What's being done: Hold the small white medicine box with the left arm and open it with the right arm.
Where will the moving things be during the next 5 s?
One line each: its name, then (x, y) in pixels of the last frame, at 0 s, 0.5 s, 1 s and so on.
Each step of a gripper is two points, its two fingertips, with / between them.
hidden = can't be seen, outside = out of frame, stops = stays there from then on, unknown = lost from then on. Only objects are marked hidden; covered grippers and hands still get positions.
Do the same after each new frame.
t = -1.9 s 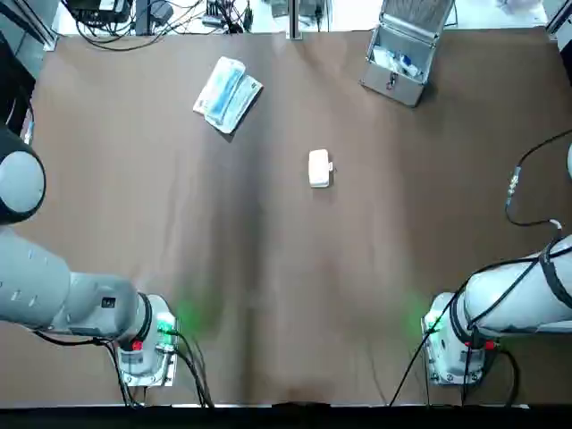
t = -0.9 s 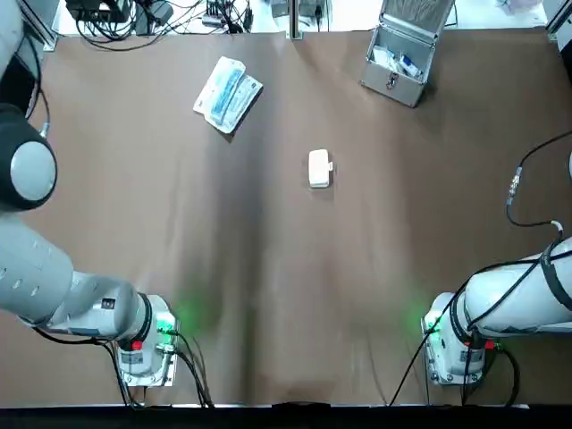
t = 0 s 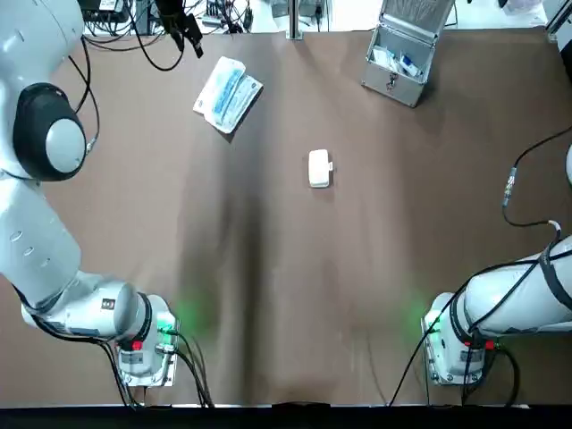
left gripper: (200, 56)/(181, 50) (214, 61)/(202, 56) (232, 64)/(225, 62) (249, 69)/(244, 72) (264, 79)/(256, 91) (278, 88)/(269, 108) (293, 97)/(284, 123) (303, 114)/(294, 140) (309, 125)/(300, 151) (316, 137)/(307, 163) (317, 140)/(308, 164)
right gripper: (469, 2)/(500, 7) (428, 29)/(454, 40) (397, 63)/(419, 73) (372, 97)/(388, 105) (356, 129)/(365, 134) (342, 158)/(345, 160) (339, 170)/(341, 173) (336, 171)/(339, 173) stops

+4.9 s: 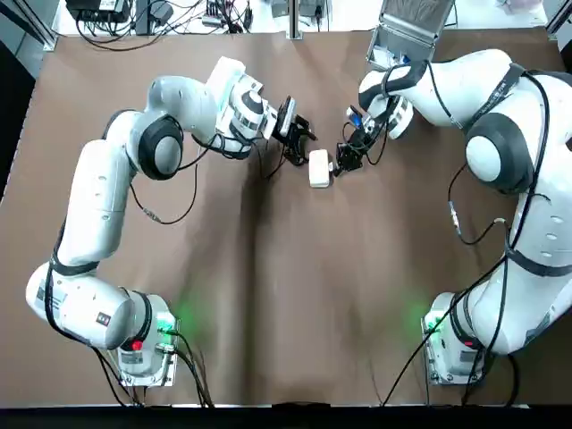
left gripper: (316, 139)/(307, 164) (319, 143)/(309, 168) (319, 146)/(310, 169) (318, 149)/(310, 170) stops

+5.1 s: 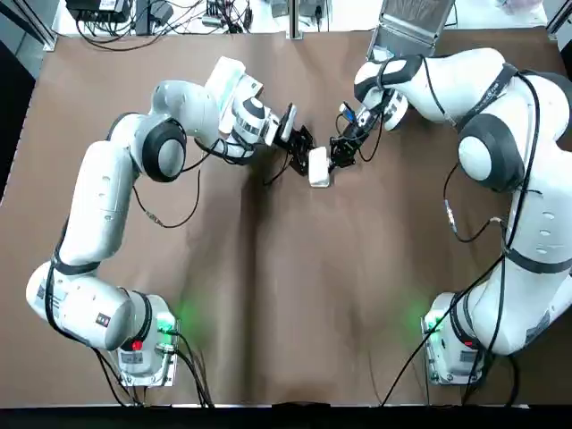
left gripper: (317, 153)/(309, 173) (317, 153)/(309, 173) (317, 153)/(309, 173) (317, 153)/(309, 173) (317, 152)/(309, 172) (314, 145)/(303, 168) (305, 133)/(294, 157) (294, 122)/(282, 145) (277, 114)/(263, 134) (256, 90)/(243, 110) (227, 61)/(221, 77)
right gripper: (327, 169)/(330, 172) (324, 166)/(327, 169) (320, 164)/(322, 167) (317, 163)/(320, 165) (315, 163)/(318, 165) (312, 164)/(314, 166) (309, 164)/(311, 166) (305, 164)/(308, 166) (302, 168)/(304, 171) (299, 174)/(301, 177) (297, 178)/(299, 181)

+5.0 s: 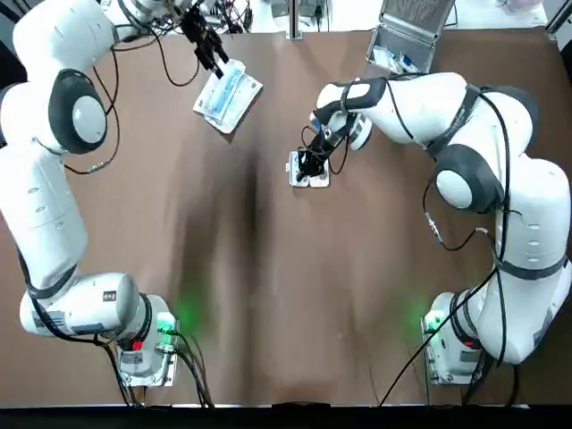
left gripper: (227, 61)/(221, 77) (203, 52)/(200, 56) (186, 48)/(171, 41) (168, 38)/(147, 32) (159, 31)/(136, 27) (151, 25)/(126, 23) (143, 17)/(115, 17) (136, 7)/(107, 7) outside outside outside
right gripper: (297, 178)/(299, 181) (297, 180)/(299, 182) (296, 180)/(299, 182) (297, 178)/(300, 180) (317, 150)/(320, 153) (337, 122)/(339, 125) (366, 89)/(369, 93) (410, 56)/(419, 61) (438, 35)/(465, 41) (457, 15)/(488, 20) (474, 0)/(505, 3)

